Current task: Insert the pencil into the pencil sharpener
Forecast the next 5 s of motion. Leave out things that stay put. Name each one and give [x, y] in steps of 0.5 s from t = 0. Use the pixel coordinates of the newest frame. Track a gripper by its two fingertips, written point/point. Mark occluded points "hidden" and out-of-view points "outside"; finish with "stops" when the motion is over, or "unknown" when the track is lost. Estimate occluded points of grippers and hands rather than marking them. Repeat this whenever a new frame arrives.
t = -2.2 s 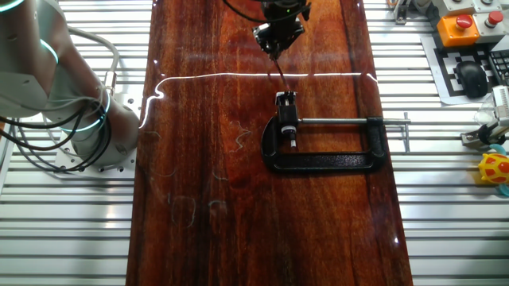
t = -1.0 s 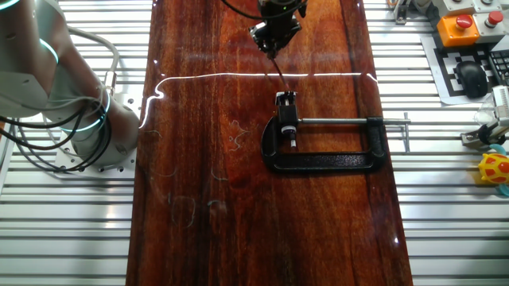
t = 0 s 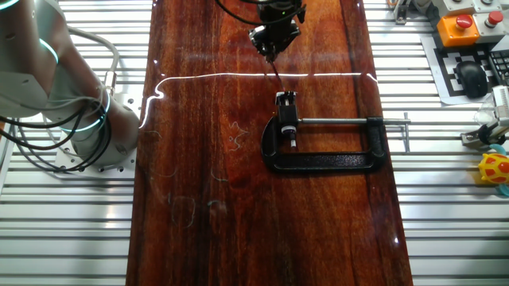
gripper: [268, 60]/[270, 60] [267, 62]/[269, 61] [267, 62]/[269, 62] [268, 62]/[269, 62] [269, 64]/[271, 63] [272, 66]/[274, 66] [273, 68]/[275, 68] stops

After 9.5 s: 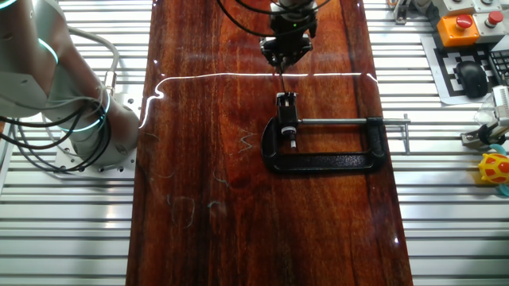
gripper: [279, 72]/[281, 72] [279, 74]/[281, 74] [279, 77]/[281, 77] [279, 81]/[281, 81] [280, 83]/[283, 83] [281, 84]/[283, 84] [282, 84]/[284, 84] [279, 83]/[289, 82] [272, 72]/[295, 70] [272, 47]/[293, 48] [282, 42]/[283, 43]

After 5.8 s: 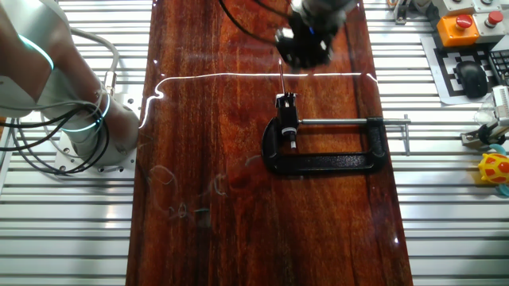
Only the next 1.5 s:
gripper: [293, 70]/[293, 70] [305, 89]/[305, 89] [311, 103]/[311, 103] [321, 131]/[321, 131]

